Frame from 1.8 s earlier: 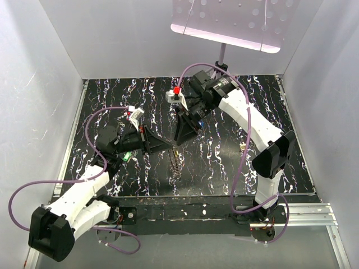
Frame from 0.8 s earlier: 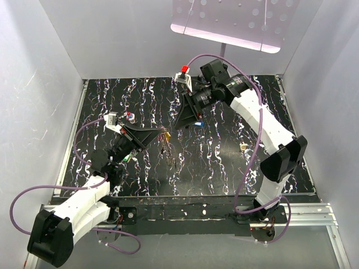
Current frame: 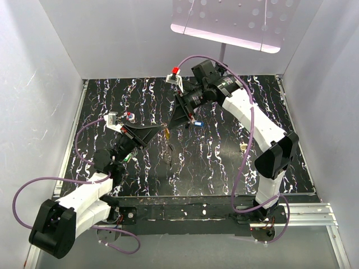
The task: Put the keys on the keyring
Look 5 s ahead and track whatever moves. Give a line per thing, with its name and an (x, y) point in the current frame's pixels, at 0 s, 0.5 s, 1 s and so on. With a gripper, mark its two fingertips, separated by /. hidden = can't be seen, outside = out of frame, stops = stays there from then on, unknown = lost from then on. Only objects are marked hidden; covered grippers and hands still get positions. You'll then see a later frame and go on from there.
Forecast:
large keyring with keys: (167, 145) (171, 141) (170, 147) (168, 150) (168, 152) (167, 152) (170, 155) stops
robot's left gripper: (161, 125)/(161, 125) (164, 128)/(164, 128) (163, 130)/(163, 130) (163, 134)/(163, 134) (163, 135)/(163, 135) (163, 136)/(163, 136) stops
robot's right gripper: (168, 127)/(168, 126) (170, 126)/(169, 124) (175, 134)/(175, 131) (182, 144)/(180, 141) (181, 146)/(179, 144) (181, 147)/(179, 145) (180, 146)/(178, 144) (175, 142)/(174, 141) (171, 139)/(170, 138) stops

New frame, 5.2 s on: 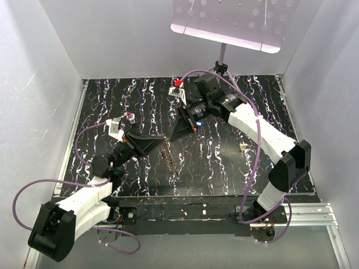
large keyring with keys: (169, 156) (167, 156) (165, 155) (166, 156) (167, 157) (168, 158) (169, 160) (175, 169) stops
robot's left gripper: (164, 137)/(163, 138) (163, 137)/(163, 137) (163, 137)/(162, 137) (163, 138)/(163, 138) (163, 138)/(163, 138) (163, 138)/(163, 138) (163, 138)/(163, 142) (165, 142)/(166, 145) (170, 152)/(170, 153) (174, 155)/(174, 155) (174, 155)/(174, 155)
robot's right gripper: (169, 140)/(169, 140) (169, 141)/(169, 141) (168, 144)/(168, 143) (169, 137)/(169, 134) (167, 141)/(167, 139) (166, 141)/(166, 141) (168, 145)/(168, 145) (175, 155)/(175, 155) stops

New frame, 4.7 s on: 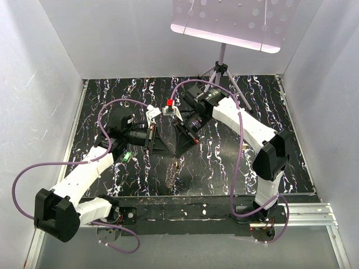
large keyring with keys: (173, 171) (175, 166) (172, 158) (166, 147) (161, 140) (162, 141) (163, 141) (163, 142) (163, 143) (162, 143) (160, 146)
robot's left gripper: (174, 155)/(174, 156) (174, 154)/(174, 154) (162, 139)/(162, 139) (151, 123)/(151, 123) (156, 122)/(156, 122) (157, 123)/(157, 123) (157, 123)/(157, 123) (157, 123)/(157, 124) (156, 124)/(156, 124) (157, 125)/(157, 125) (159, 127)/(159, 127)
robot's right gripper: (175, 157)/(175, 157) (176, 154)/(175, 152) (177, 140)/(175, 137) (166, 124)/(166, 122) (162, 119)/(162, 118) (161, 119)/(162, 118) (161, 124)/(161, 123) (161, 124)/(161, 124) (162, 125)/(162, 125) (163, 129)/(163, 129) (164, 134)/(164, 133)

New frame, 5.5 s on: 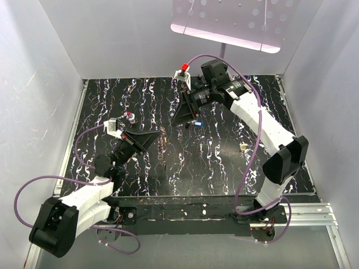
large keyring with keys: (163, 147) (163, 149) (164, 151) (167, 155) (175, 164) (176, 164) (176, 167) (176, 168) (176, 166) (176, 164) (172, 155)
robot's left gripper: (160, 130)/(160, 131) (163, 133)/(163, 133) (162, 133)/(162, 133) (154, 129)/(153, 133) (161, 138)/(162, 140) (171, 146)/(172, 147) (174, 148)/(175, 148) (175, 149)/(175, 149) (175, 151)/(175, 151) (172, 149)/(172, 150) (164, 134)/(164, 134)
robot's right gripper: (171, 124)/(171, 122) (166, 133)/(166, 131) (165, 135)/(165, 135) (167, 139)/(167, 139) (174, 147)/(174, 147) (175, 150)/(175, 150) (175, 151)/(175, 151) (176, 151)/(176, 151) (175, 152)/(175, 152) (180, 140)/(179, 139) (174, 133)/(173, 131)

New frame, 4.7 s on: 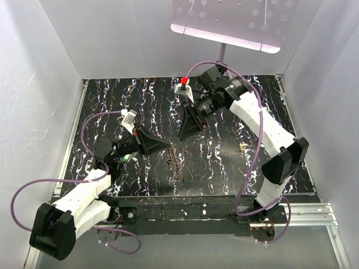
large keyring with keys: (175, 161) (169, 151) (168, 149) (168, 150) (167, 150) (166, 151) (168, 152) (170, 153) (171, 158) (168, 163) (163, 164)
robot's left gripper: (170, 143)/(170, 143) (162, 131)/(162, 131) (162, 131)/(162, 131) (162, 131)/(162, 131) (162, 132)/(162, 132) (163, 133)/(163, 134) (163, 133)/(163, 133) (163, 133)/(163, 133) (164, 138)/(164, 139) (168, 145)/(168, 146) (163, 148)/(163, 149)
robot's right gripper: (179, 139)/(178, 137) (172, 129)/(172, 128) (168, 132)/(168, 131) (168, 132)/(168, 132) (167, 137)/(167, 137) (167, 140)/(167, 140) (167, 140)/(167, 140) (166, 140)/(166, 140) (175, 132)/(175, 131) (176, 144)/(175, 141) (181, 148)/(179, 144)

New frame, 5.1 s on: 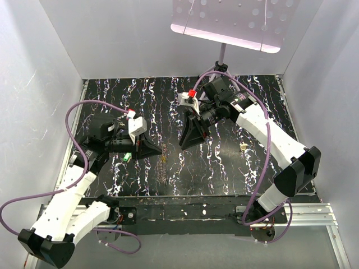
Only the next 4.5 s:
large keyring with keys: (163, 164) (165, 166) (171, 159) (169, 160) (168, 159) (172, 159) (175, 159) (173, 155) (164, 144) (159, 127)
robot's left gripper: (162, 152)/(162, 152) (166, 148)/(166, 148) (168, 140)/(168, 140) (169, 144)/(169, 144) (170, 146)/(170, 146) (171, 145)/(171, 145) (170, 138)/(170, 138) (168, 137)/(168, 137) (161, 128)/(161, 128) (156, 112)/(156, 112)
robot's right gripper: (181, 148)/(179, 144) (183, 148)/(182, 145) (188, 153)/(186, 148) (192, 157)/(187, 150) (192, 157)/(187, 151) (192, 157)/(188, 151) (194, 159)/(191, 153) stops

